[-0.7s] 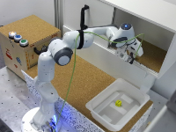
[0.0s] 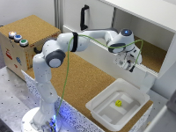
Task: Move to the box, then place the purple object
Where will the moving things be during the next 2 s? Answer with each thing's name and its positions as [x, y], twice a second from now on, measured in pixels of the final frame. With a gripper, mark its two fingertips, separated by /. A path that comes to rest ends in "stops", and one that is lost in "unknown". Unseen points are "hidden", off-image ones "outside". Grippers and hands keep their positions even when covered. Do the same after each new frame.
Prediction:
gripper: [132, 62]/[129, 60] [130, 71]/[127, 69] [127, 79]/[123, 77] [126, 90]/[121, 89] [128, 99]/[124, 97]

